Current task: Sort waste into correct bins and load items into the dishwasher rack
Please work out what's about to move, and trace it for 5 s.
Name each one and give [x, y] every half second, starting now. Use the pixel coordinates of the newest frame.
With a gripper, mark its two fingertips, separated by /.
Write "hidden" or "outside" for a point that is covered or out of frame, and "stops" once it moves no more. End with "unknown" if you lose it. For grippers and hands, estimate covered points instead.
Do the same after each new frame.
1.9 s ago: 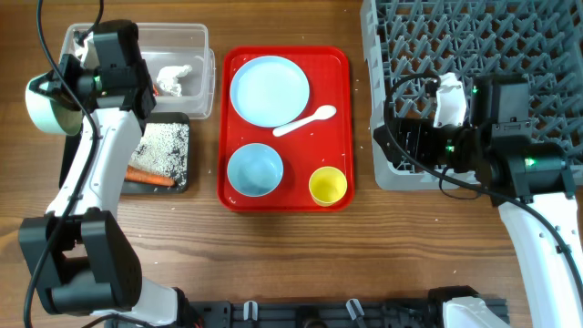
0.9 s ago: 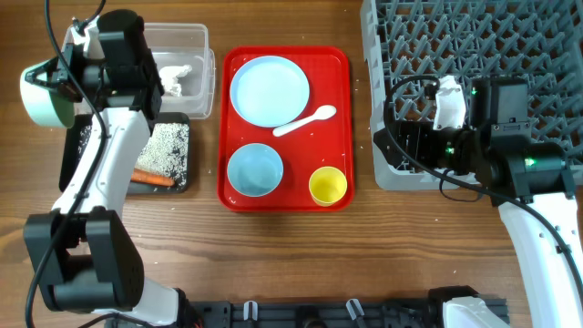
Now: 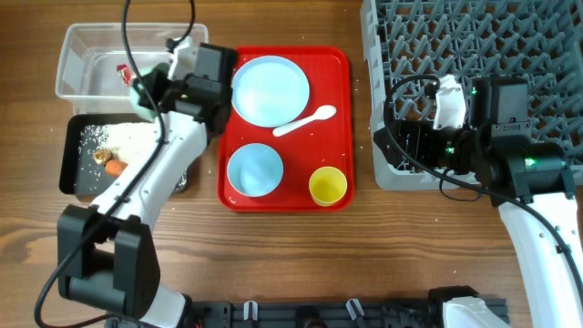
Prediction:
pale green bowl: [151, 91] [275, 89] [305, 105] [344, 93] [418, 37] [459, 13] [462, 22] [456, 31] [455, 29] stops
robot's left gripper: [136, 84]/[136, 84] [237, 84]/[238, 84] [286, 108]/[287, 108] [280, 110]/[305, 110] [258, 108]/[304, 105] stops
robot's right gripper: [376, 137]/[418, 137] [370, 117]/[409, 116] [327, 113]/[348, 113] [346, 107]/[347, 107] [484, 14]/[485, 14] [473, 17]/[473, 17] [477, 29]/[478, 28] [446, 50]/[479, 43] [455, 18]/[497, 16] [427, 60]/[472, 56] outside/[549, 22]

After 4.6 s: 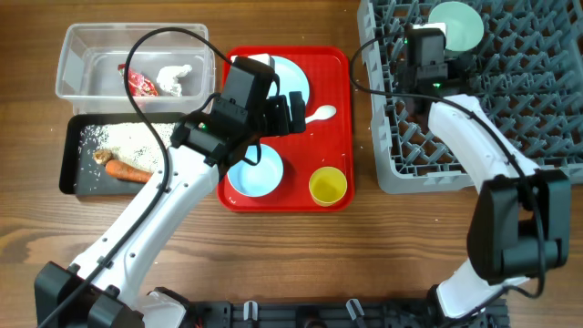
pale green bowl: [455, 27] [453, 27] [454, 27] [463, 23] [480, 18] [496, 12] [485, 12] [467, 13] [451, 14] [441, 26] [430, 54]
robot's right gripper: [410, 71]/[454, 69] [522, 13]/[542, 40] [456, 45]/[467, 62] [467, 50]/[467, 50] [507, 35]/[507, 35] [516, 6]/[517, 6] [490, 26]/[490, 26] [460, 19]/[460, 19] [456, 24]/[456, 24] [428, 26]/[451, 22] [418, 26]/[456, 24]

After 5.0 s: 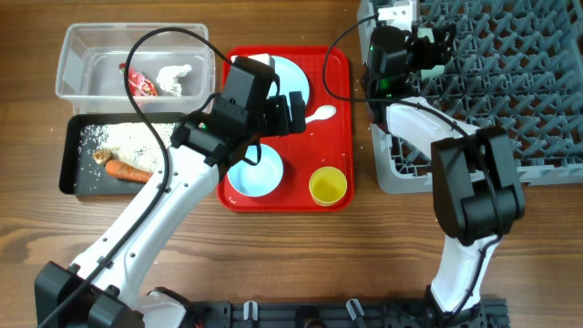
light blue bowl: [255, 169] [255, 169] [255, 169] [255, 169] [254, 169] [255, 148] [370, 106] [447, 87] [449, 87] [450, 87] hidden
robot's left gripper: [257, 109]/[303, 106] [257, 109]/[303, 106] [165, 137]/[205, 113] [154, 142]/[188, 113] stops
robot's right gripper: [418, 26]/[456, 24] [397, 51]/[452, 51] [310, 98]/[347, 96] [270, 140]/[302, 137] [273, 166]/[283, 167] [274, 163]/[274, 163] [424, 71]/[425, 71] [501, 98]/[501, 98] [477, 85]/[477, 85] [417, 96]/[455, 75] [394, 89]/[442, 72]

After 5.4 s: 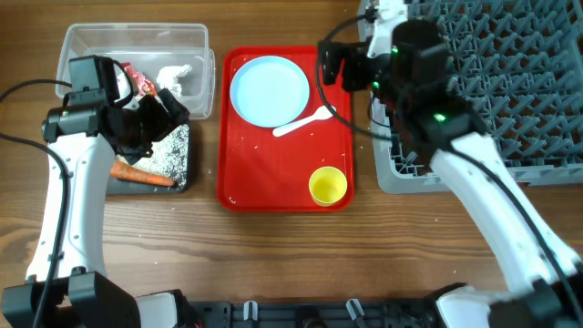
light blue plate: [270, 91] [268, 93] [267, 95] [359, 61] [472, 2] [473, 30] [473, 58] [475, 76] [481, 61] stops
white plastic spoon: [306, 120] [306, 122] [305, 123] [320, 139] [325, 142] stops
robot's right gripper: [319, 45]/[365, 40] [285, 82]/[321, 80] [302, 96]/[304, 96] [326, 54]/[327, 54] outside [534, 8]/[534, 7] [478, 44]/[526, 24] [420, 29]/[474, 30] [325, 114]/[360, 109] [319, 136]/[341, 131] [315, 144]/[325, 141]

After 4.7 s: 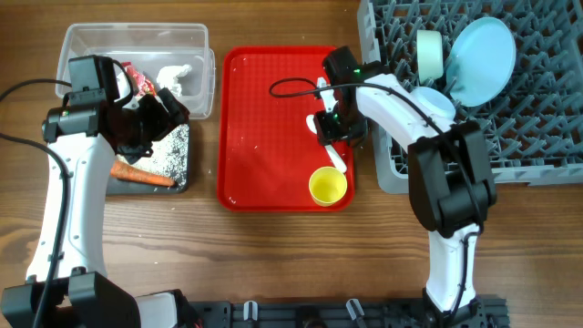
white plastic spoon: [325, 142] [321, 143] [320, 143] [321, 143] [323, 143] [317, 129] [310, 129] [310, 129] [304, 127] [369, 88] [403, 104]
robot's right gripper: [320, 143]/[338, 138] [317, 142]/[322, 141] [330, 123]/[330, 123] [312, 132]/[338, 127] [318, 149]/[331, 146] [319, 128]/[321, 128] [327, 106]/[337, 104] [300, 120]/[320, 108] [299, 124]/[302, 122] [326, 64]/[329, 63] [399, 91]/[403, 91]

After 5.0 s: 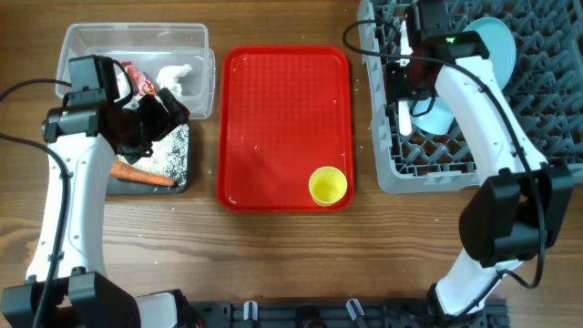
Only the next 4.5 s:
yellow cup: [328, 186] [328, 186] [328, 186] [328, 186] [323, 185] [310, 148] [307, 102] [316, 112] [305, 103] [299, 100]
robot's left gripper: [153, 141]/[187, 112] [153, 141]/[187, 112] [153, 141]/[187, 112] [207, 126]/[243, 115] [302, 171]/[323, 186] [310, 153]/[310, 153] [298, 99]/[298, 99] [318, 106]/[318, 106] [315, 98]/[315, 99] [296, 92]/[296, 92]
robot's right gripper: [399, 91]/[403, 91] [370, 102]/[407, 102] [338, 124]/[371, 119] [385, 102]/[422, 102] [408, 100]/[449, 105] [406, 98]/[447, 102] [358, 111]/[358, 85] [317, 123]/[315, 99] [315, 124]/[313, 92] [310, 123]/[311, 91]

